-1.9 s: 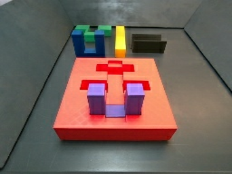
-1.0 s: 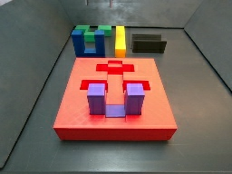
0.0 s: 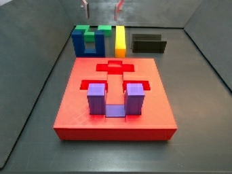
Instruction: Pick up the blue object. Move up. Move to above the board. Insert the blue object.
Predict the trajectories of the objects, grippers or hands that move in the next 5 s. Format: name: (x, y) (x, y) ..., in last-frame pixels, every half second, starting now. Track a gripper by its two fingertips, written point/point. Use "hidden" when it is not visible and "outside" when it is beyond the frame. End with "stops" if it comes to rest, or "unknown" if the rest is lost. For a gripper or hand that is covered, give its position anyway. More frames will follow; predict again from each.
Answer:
blue U-shaped block: (89, 45) (89, 45) (89, 45) (89, 45) (90, 44) (91, 44) (90, 44) (90, 44) (89, 29) hidden hidden
gripper: (114, 19)/(88, 17) (119, 31)/(93, 29) (115, 39)/(90, 37) (114, 45)/(90, 43) (109, 45)/(94, 44) (108, 45)/(97, 44) (108, 45)/(97, 44) (107, 46)/(96, 45) (106, 31)/(95, 30) outside outside

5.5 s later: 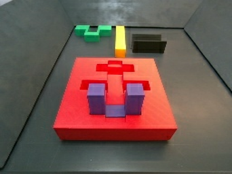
blue U-shaped block: hidden hidden (121, 25) (118, 35) (119, 42) (119, 46) (116, 48) (113, 52) (113, 57) (114, 61) (114, 65)
gripper: outside outside (149, 18)/(130, 17) (142, 34)/(125, 35) (143, 39)/(127, 40) (141, 45)/(126, 46) (138, 46)/(123, 47) (135, 49)/(119, 50) (134, 54)/(120, 54) (135, 61)/(120, 61) (135, 63)/(121, 64)

